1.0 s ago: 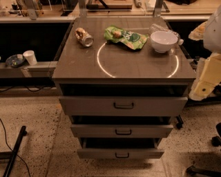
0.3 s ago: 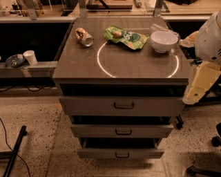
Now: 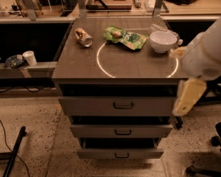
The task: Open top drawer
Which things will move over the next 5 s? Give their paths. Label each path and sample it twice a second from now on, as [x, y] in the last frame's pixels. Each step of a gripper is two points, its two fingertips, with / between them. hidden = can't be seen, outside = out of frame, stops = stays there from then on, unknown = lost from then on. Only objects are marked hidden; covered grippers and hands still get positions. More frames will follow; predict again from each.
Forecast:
gray drawer with black handle: [123, 101] [123, 101] [123, 101] [123, 101] [123, 101] [123, 101] [123, 101] [123, 104] [123, 109] [123, 111] [124, 112]
white gripper with yellow fingers: [170, 55]/[176, 114] [154, 80]/[163, 134] [149, 88]/[159, 140] [150, 89]/[159, 137] [151, 91]/[161, 134] [152, 92]/[161, 132] [151, 95]/[158, 129] [151, 99]/[153, 123] [151, 109]/[152, 120] [152, 106]/[154, 127] [152, 103]/[155, 135]

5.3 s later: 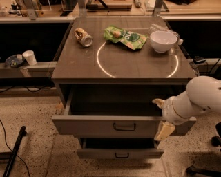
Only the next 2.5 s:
gray drawer with black handle: [124, 113] [124, 114] [124, 116] [124, 119] [125, 124] [125, 124]
white gripper with yellow fingers: [153, 101]/[156, 139] [155, 110]/[158, 142] [158, 118]/[160, 144] [160, 128]/[163, 145] [164, 140]/[165, 145] [160, 132]/[162, 138]

